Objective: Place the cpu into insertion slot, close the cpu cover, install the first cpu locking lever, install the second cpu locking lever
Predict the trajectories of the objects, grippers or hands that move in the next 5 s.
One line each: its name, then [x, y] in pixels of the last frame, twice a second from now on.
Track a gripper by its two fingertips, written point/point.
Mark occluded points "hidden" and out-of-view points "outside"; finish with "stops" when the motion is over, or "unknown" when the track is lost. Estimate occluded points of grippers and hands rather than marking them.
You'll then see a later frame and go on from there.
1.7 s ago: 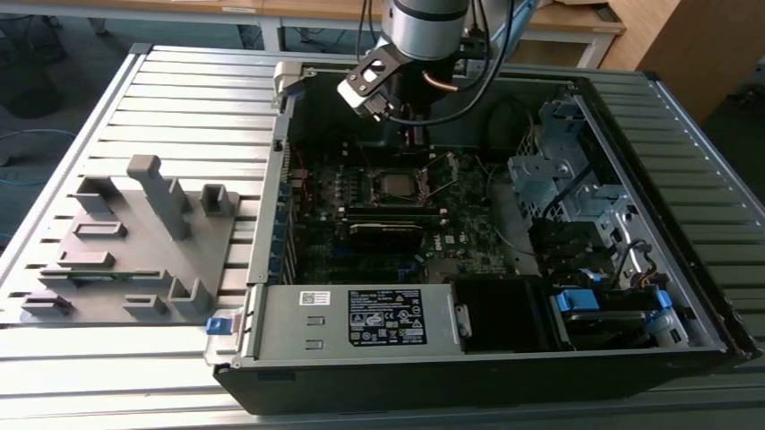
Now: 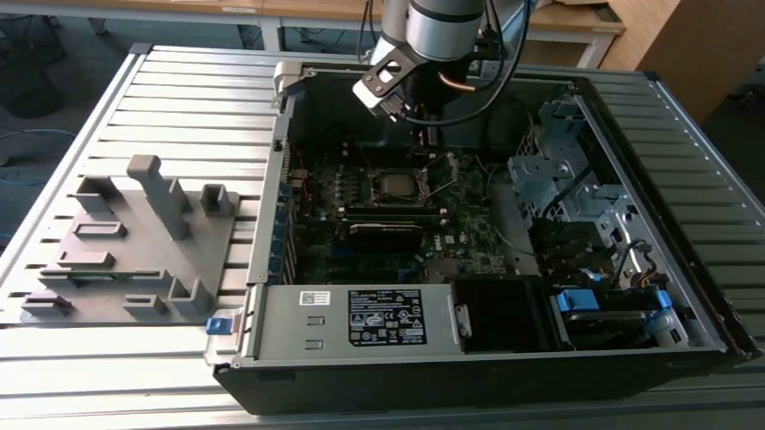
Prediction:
gripper: [418, 162]/[418, 162] [418, 162]/[418, 162] [419, 160]/[419, 160] [419, 159]/[419, 159] [423, 159]/[423, 159] [428, 159]/[428, 159] [433, 159]/[433, 159] stops

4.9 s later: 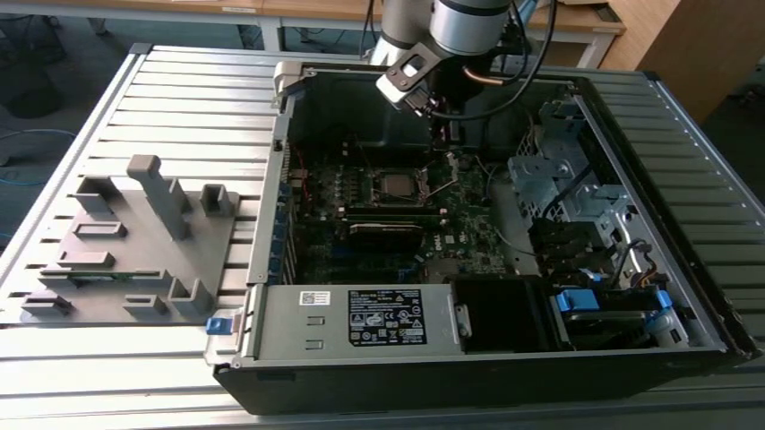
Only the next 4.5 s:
gripper: [436, 159]/[435, 159] [437, 159]/[437, 159] [440, 159]/[440, 159] [442, 159]/[442, 159] [445, 159]/[445, 159] [449, 159]/[449, 159] [453, 159]/[453, 159] [458, 159]/[458, 159] [463, 159]/[463, 159] [468, 159]/[468, 159]

